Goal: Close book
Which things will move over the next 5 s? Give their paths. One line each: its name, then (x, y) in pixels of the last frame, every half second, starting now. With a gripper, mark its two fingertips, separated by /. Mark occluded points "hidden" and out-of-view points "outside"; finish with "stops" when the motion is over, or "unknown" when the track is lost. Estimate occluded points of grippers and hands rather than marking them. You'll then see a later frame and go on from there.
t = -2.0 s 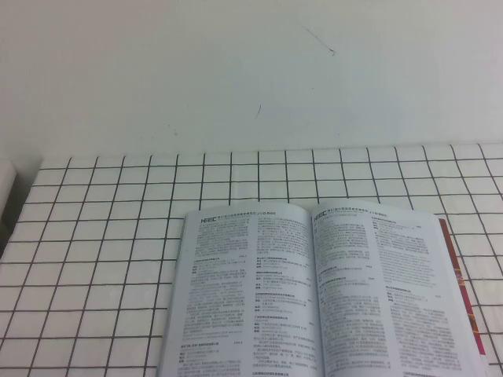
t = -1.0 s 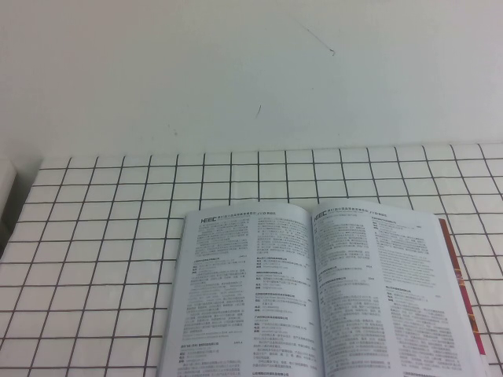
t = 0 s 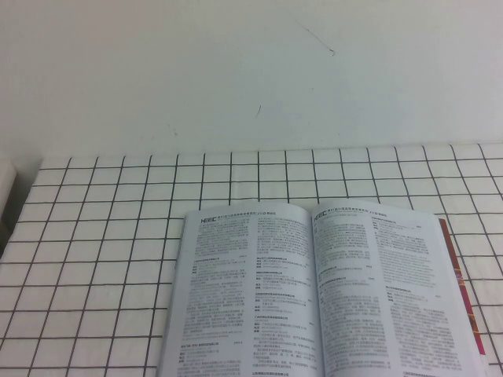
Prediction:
left gripper: outside outside outside outside outside outside outside (58, 325)/(59, 333) (66, 306)/(69, 316) (106, 300)/(107, 312) (143, 294)/(143, 304)
right gripper: outside outside outside outside outside outside outside outside (400, 257)/(403, 269) (363, 277)/(370, 290) (354, 309)/(365, 321)

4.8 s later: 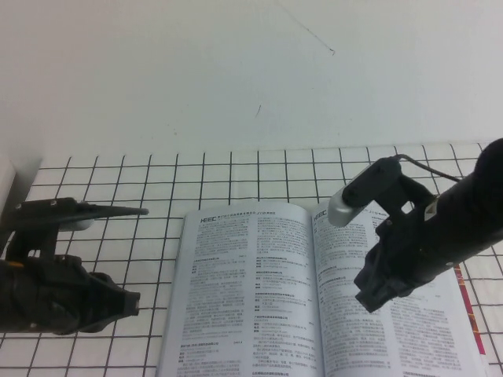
HEEC catalogue book: (321, 294) (327, 294) (327, 294) (331, 292) (340, 289) (366, 280) (390, 283) (403, 296) stops
left gripper: (138, 295)/(138, 306) (150, 292)/(151, 302) (173, 288)/(173, 298) (183, 292)/(183, 302) (205, 291)/(205, 302) (276, 253)/(276, 263) (314, 196)/(313, 207) (236, 221)/(236, 233) (96, 316)/(103, 327) (91, 325)/(99, 334) (77, 324)/(86, 333)
right gripper: (357, 297)/(368, 310) (350, 328)/(360, 338) (353, 328)/(364, 339) (351, 327)/(362, 338) (350, 327)/(361, 337) (374, 290)/(385, 301) (409, 235)/(420, 247) outside outside outside outside

